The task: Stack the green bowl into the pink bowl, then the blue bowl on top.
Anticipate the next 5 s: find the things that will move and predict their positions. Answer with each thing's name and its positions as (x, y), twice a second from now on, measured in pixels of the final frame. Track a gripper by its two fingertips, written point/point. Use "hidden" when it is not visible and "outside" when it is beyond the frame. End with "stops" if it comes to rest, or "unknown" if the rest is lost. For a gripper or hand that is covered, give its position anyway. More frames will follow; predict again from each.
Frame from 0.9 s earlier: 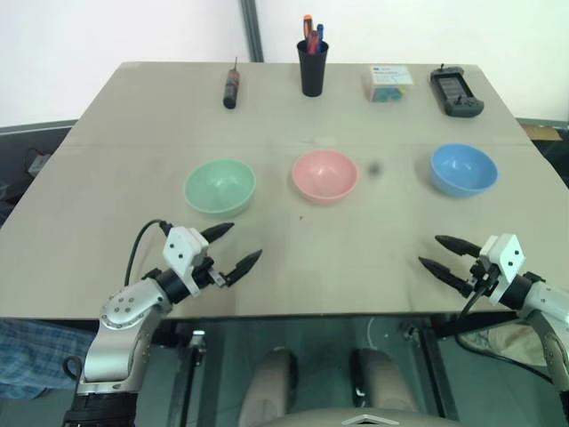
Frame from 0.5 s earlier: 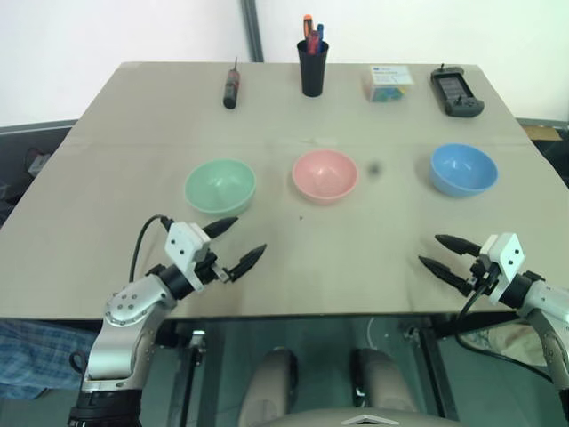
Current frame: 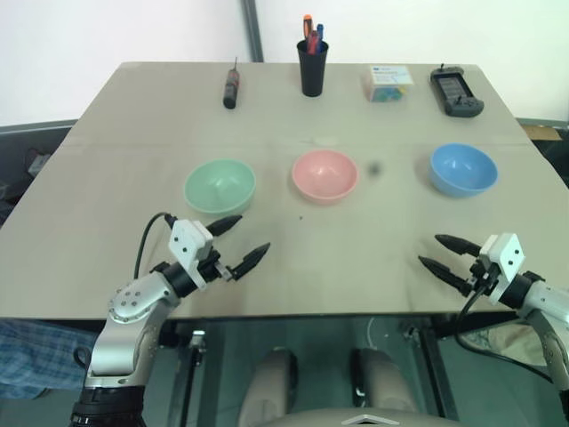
pink bowl: (325, 176) (325, 176) (325, 176) (322, 175) (329, 165) (325, 191) (326, 208) (330, 210) stops
left gripper: (243, 215)/(270, 243) (239, 206)/(269, 230) (231, 204)/(265, 225) (219, 216)/(256, 235) (215, 217)/(254, 235) (223, 209)/(261, 230) (230, 204)/(266, 227) (234, 193)/(268, 217) (232, 182)/(263, 210) (228, 179)/(255, 206) (237, 192)/(250, 205)
right gripper: (435, 236)/(418, 256) (403, 205)/(391, 229) (364, 176)/(357, 203) (333, 178)/(331, 205) (326, 186)/(323, 199) (326, 219)/(325, 229) (325, 232)/(327, 250) (327, 196)/(328, 236) (361, 159)/(353, 210) (395, 148)/(380, 199) (405, 142)/(386, 195)

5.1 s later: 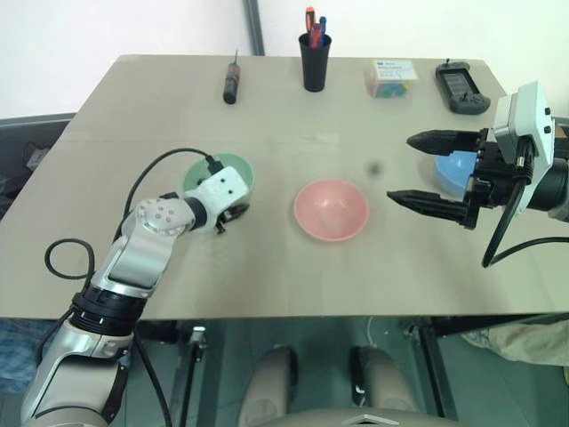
green bowl: (219, 183) (227, 158) (267, 169) (312, 195) (331, 206) stops
blue bowl: (463, 170) (463, 170) (463, 170) (463, 170) (463, 170) (463, 170) (462, 168) (438, 164) (385, 163) (333, 162) (333, 184)
left gripper: (239, 196)/(249, 206) (247, 181)/(252, 188) (281, 188)/(280, 202) (319, 206)/(309, 229) (318, 166)/(319, 194) (289, 125)/(303, 151) (275, 121)/(291, 147) (265, 131)/(281, 158) (242, 151)/(257, 176) (219, 171)/(233, 194) (222, 182)/(236, 205)
right gripper: (406, 141)/(387, 194) (400, 142)/(381, 196) (398, 143)/(380, 197) (398, 142)/(380, 197) (420, 146)/(399, 191) (446, 159)/(427, 195) (446, 173)/(436, 197) (425, 182)/(422, 192) (379, 190)/(375, 199) (333, 197)/(328, 206) (358, 182)/(350, 207)

